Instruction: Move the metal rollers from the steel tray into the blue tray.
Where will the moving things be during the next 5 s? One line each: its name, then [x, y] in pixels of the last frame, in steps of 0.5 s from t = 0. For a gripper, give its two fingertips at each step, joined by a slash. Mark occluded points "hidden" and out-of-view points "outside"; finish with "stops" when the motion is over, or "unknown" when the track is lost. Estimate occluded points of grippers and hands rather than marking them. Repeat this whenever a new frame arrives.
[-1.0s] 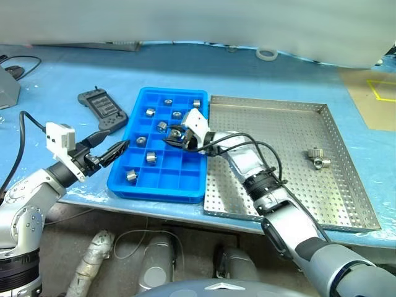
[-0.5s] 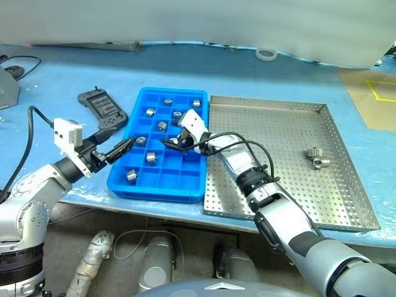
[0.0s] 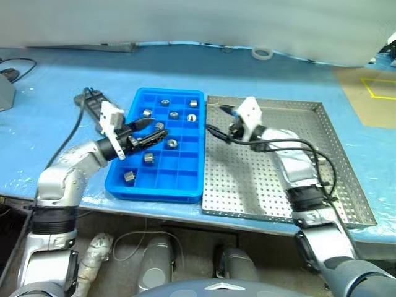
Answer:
metal roller: [312, 150] hidden [293, 142] [293, 142] [275, 134] [253, 124] [232, 115] [230, 112] [227, 110] [225, 110] [208, 105]
metal roller: [319, 160] hidden [299, 150] [299, 150] [283, 142] [263, 132] [243, 123] [240, 120] [236, 119] stops
left gripper: [155, 119]/[168, 131] [172, 122]/[185, 134] [184, 125]/[196, 138] [184, 126]/[194, 139] [193, 122]/[205, 136] [205, 118]/[218, 131] [217, 114]/[231, 126] [219, 109]/[230, 113] [227, 106]/[232, 110] [224, 106]/[229, 110] [207, 101]/[211, 104]
right gripper: [219, 106]/[205, 126] [264, 127]/[250, 138] [301, 148]/[290, 152] [301, 148]/[293, 153] [285, 140]/[276, 145] [266, 130]/[256, 136] [247, 120]/[236, 126] [244, 116]/[232, 124] [240, 115]/[228, 123] stops

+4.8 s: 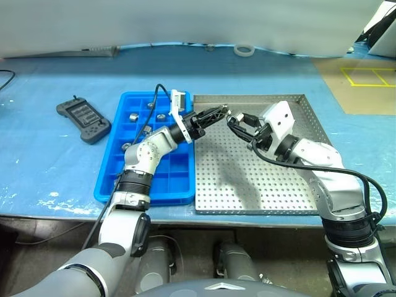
metal roller: hidden [158, 146] [162, 144] [164, 144] [165, 144] [166, 144] [166, 144] [167, 144] [167, 144] [166, 144] hidden
metal roller: [225, 110] [183, 97] [145, 152] [153, 161] [161, 171] [165, 179] [165, 179] [165, 179] [165, 179] [163, 179] [161, 179]
metal roller: [236, 118] [233, 116] [231, 125] [228, 127] [225, 130] [221, 131] [207, 134] [194, 137] [185, 144] stops
left gripper: [224, 106]/[228, 110] [183, 93]/[186, 96] [144, 145]/[153, 154] [152, 155]/[161, 164] [161, 165]/[168, 175] [164, 167]/[172, 179] [155, 156]/[165, 169] [146, 145]/[158, 159] [146, 141]/[157, 155] [160, 127]/[172, 140] [174, 122]/[186, 134]
right gripper: [239, 115]/[227, 123] [238, 113]/[226, 122] [235, 122]/[224, 130] [232, 124]/[222, 133] [230, 127]/[220, 135] [224, 127]/[216, 137] [211, 130]/[202, 140] [197, 133]/[189, 143] [191, 131]/[184, 147] [231, 118]/[218, 133] [255, 118]/[239, 131]

